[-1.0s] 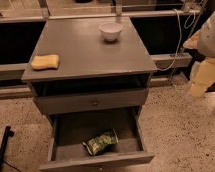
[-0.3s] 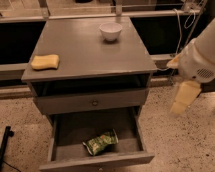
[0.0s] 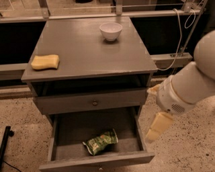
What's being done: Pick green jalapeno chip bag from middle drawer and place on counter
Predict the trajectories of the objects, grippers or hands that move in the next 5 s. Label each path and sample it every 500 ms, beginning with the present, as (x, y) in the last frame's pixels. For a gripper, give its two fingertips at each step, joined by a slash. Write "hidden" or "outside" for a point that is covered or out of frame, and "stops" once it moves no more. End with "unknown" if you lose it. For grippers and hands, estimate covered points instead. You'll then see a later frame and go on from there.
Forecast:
robot gripper: (147, 91)/(147, 141) (146, 98)/(147, 151) (132, 109)/(132, 163) (114, 116)/(113, 169) (105, 116)/(106, 166) (101, 119)/(104, 164) (98, 121)/(104, 159) (99, 127)/(103, 152) (100, 132)/(103, 149) (100, 135)/(103, 149) (100, 138)/(101, 146)

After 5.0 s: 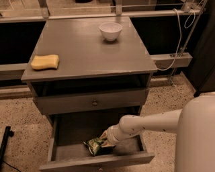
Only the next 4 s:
green jalapeno chip bag: (100, 144) (95, 140) (94, 125) (99, 105) (106, 83) (100, 67) (93, 58) stops
robot gripper: (100, 138)/(101, 146) (94, 134)/(96, 138) (97, 119)/(99, 125) (104, 100)/(105, 106) (114, 77)/(114, 84) (104, 58)/(105, 65) (96, 50)/(98, 55) (96, 51)/(97, 57) (97, 52)/(96, 58)

